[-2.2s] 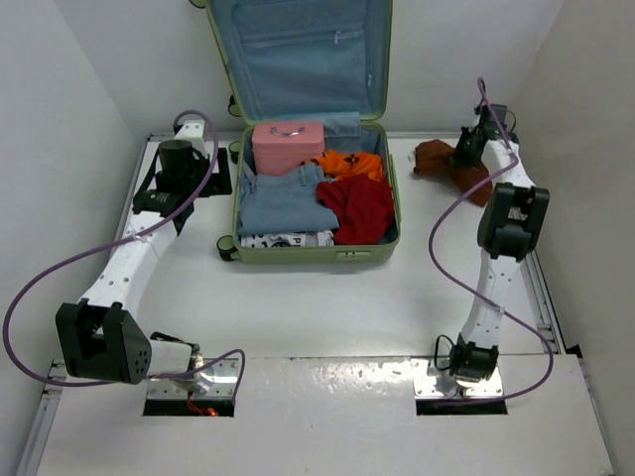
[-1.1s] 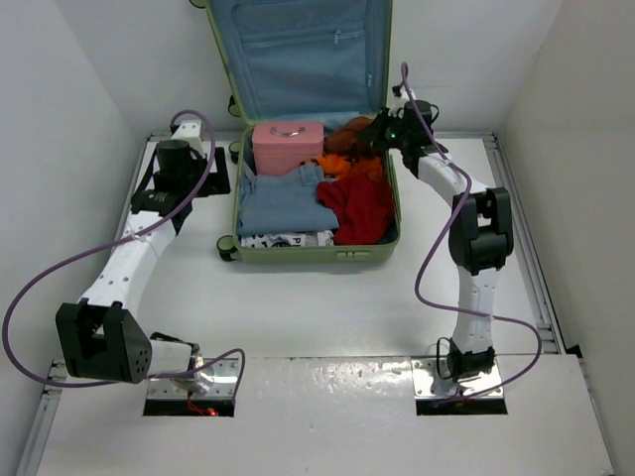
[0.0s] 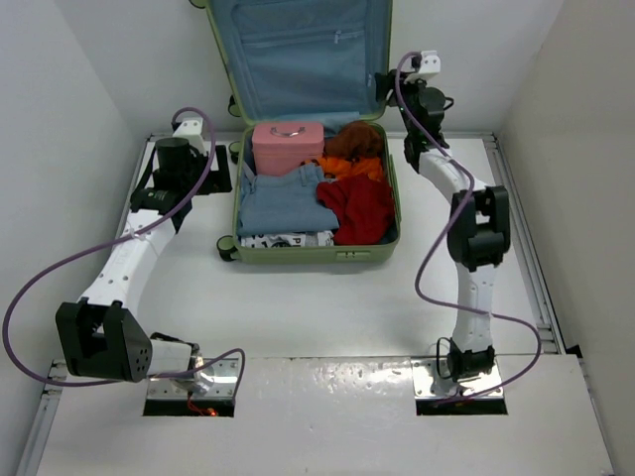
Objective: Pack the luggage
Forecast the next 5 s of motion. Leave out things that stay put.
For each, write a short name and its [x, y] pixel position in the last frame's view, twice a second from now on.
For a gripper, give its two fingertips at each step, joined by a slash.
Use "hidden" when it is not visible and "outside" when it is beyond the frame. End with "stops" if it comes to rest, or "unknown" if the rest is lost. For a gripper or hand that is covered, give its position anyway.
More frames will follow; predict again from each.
green hard-shell suitcase: [310, 133] [310, 133] [310, 156] [312, 186] [312, 186] [312, 186] [314, 184] [321, 170] stops
robot's left gripper: [192, 175]/[228, 174] [194, 178]/[229, 177] [198, 173]/[233, 173] [138, 172]/[183, 169] [162, 193]/[190, 193] [205, 200]/[218, 205] [223, 205]/[230, 208] [243, 234]/[245, 235] [296, 249]/[297, 251] [254, 194]/[275, 206] [194, 203]/[218, 204]
robot's right gripper: [381, 72]/[400, 71] [383, 64]/[389, 63] [392, 94]/[401, 91] [470, 141]/[501, 137] [448, 196]/[458, 197] [369, 283]/[369, 279] [346, 285]/[347, 283] [392, 235]/[393, 235] [407, 182]/[415, 181] [342, 217]/[354, 211] [336, 252]/[344, 250]

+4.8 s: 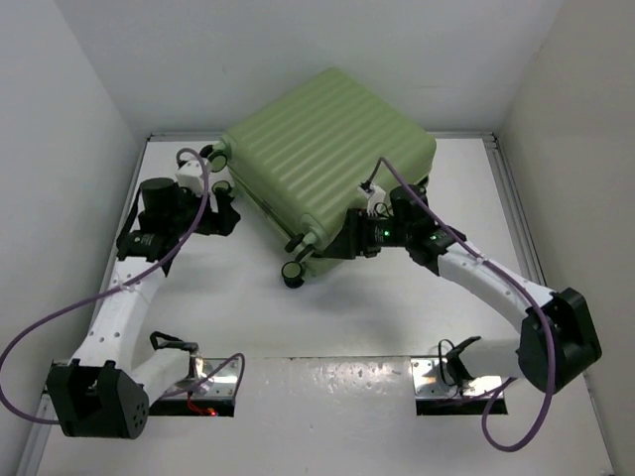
green hard-shell suitcase: [323, 171] [323, 171] [323, 171] [323, 171] [323, 171] [324, 171] [325, 173] [325, 175] [328, 167] [364, 170] [371, 172]
robot's left gripper: [214, 210]/[239, 215] [176, 137]/[203, 145] [196, 139]/[214, 156] [181, 119]/[203, 135] [206, 130]/[225, 147] [224, 151]/[233, 162] [224, 159]/[233, 170] [227, 182]/[236, 195] [242, 199]/[256, 210] [288, 209]/[304, 219] [311, 217]/[327, 226]
robot's right gripper: [325, 251]/[339, 250] [343, 268]/[360, 260] [354, 278]/[372, 266] [358, 285]/[376, 272] [359, 287]/[378, 273] [372, 273]/[393, 265] [401, 243]/[405, 244] [396, 221]/[399, 222] [391, 168]/[398, 172] [434, 174]/[454, 183] [426, 149]/[459, 141]

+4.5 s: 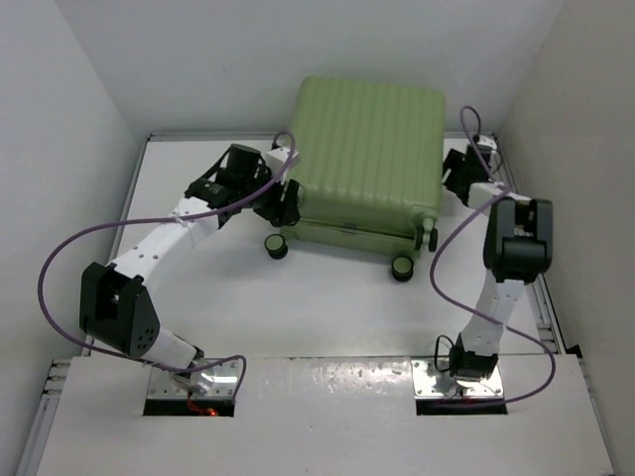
green hard-shell suitcase: [364, 170] [371, 172] [377, 174] [379, 175] [380, 176] stops
robot's left gripper: [288, 209]/[304, 219] [311, 217]/[327, 226] [303, 211]/[326, 230] [239, 171]/[271, 181] [238, 196]/[263, 205] [273, 218]/[281, 234] [286, 201]/[290, 214] [302, 209]/[303, 224] [307, 206]/[308, 216] [308, 215]/[308, 215] [301, 215]/[300, 231]
robot's right gripper: [434, 174]/[455, 183] [426, 149]/[459, 141] [435, 228]/[472, 224] [434, 252]/[466, 244] [449, 228]/[469, 224] [452, 234]/[471, 230] [458, 236]/[477, 232] stops

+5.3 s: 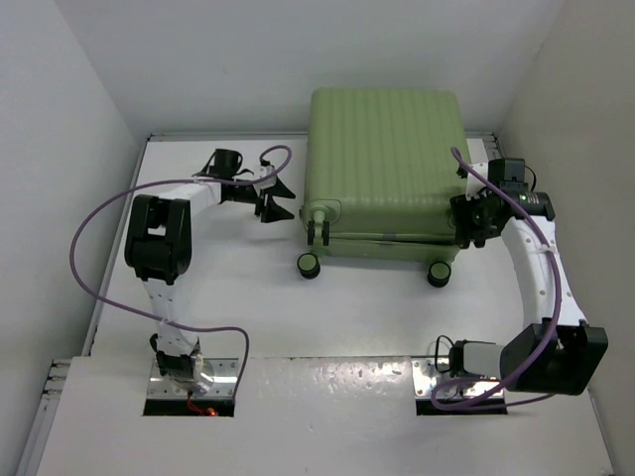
robot's left gripper: [297, 198]/[296, 217] [297, 213]/[296, 229] [302, 210]/[304, 225] [305, 200]/[307, 207] [307, 209]/[307, 214] [307, 210]/[307, 227] [309, 205]/[307, 219] [308, 211]/[308, 211] [303, 220]/[303, 220] [296, 253]/[296, 253] [292, 243]/[291, 243]

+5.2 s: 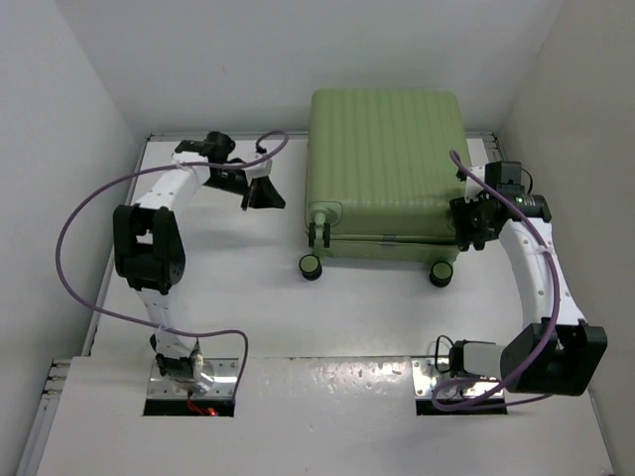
green hard-shell suitcase: [387, 177] [387, 177] [387, 177] [387, 177] [387, 177] [387, 177] [387, 177] [387, 172] [387, 159] [386, 153] [386, 153]
robot's left gripper: [286, 205]/[286, 206] [251, 195]/[268, 226] [269, 256]/[279, 265] [271, 244]/[289, 253] [280, 249]/[296, 256] [298, 242]/[313, 249] [295, 232]/[312, 239] [298, 221]/[314, 226] [299, 190]/[314, 192] [264, 199]/[282, 202] [284, 206]/[299, 211]
robot's right gripper: [459, 241]/[478, 237] [460, 240]/[479, 237] [457, 241]/[476, 239] [456, 242]/[474, 241] [454, 243]/[472, 242] [454, 244]/[471, 244] [453, 244]/[471, 244] [452, 240]/[470, 241] [443, 218]/[460, 220] [434, 216]/[451, 219] [434, 217]/[451, 219]

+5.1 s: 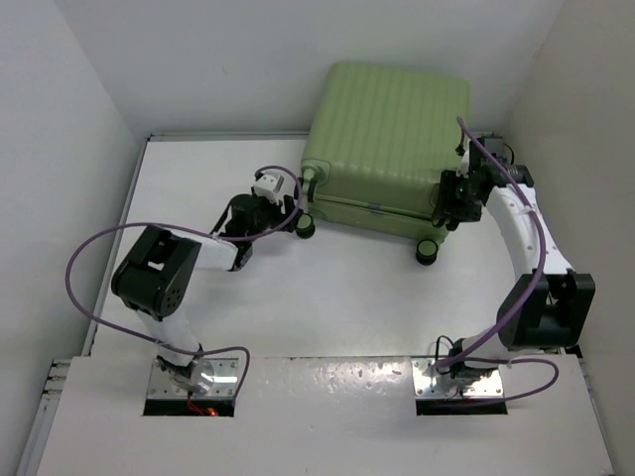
robot's left gripper: [284, 203]/[303, 210] [291, 195]/[303, 203] [295, 188]/[306, 197] [304, 193]/[306, 196] [304, 196]/[304, 196] [301, 201]/[301, 201] [311, 208]/[311, 208] [318, 214]/[318, 214] [322, 217]/[322, 217] [328, 221]/[328, 221] [405, 264]/[405, 264]
robot's right gripper: [435, 217]/[451, 219] [436, 217]/[452, 219] [436, 217]/[452, 219] [436, 217]/[452, 219] [436, 217]/[452, 219] [437, 217]/[453, 219] [444, 215]/[461, 218] [447, 215]/[464, 218] [450, 215]/[467, 217] [452, 214]/[470, 217] [435, 218]/[451, 221]

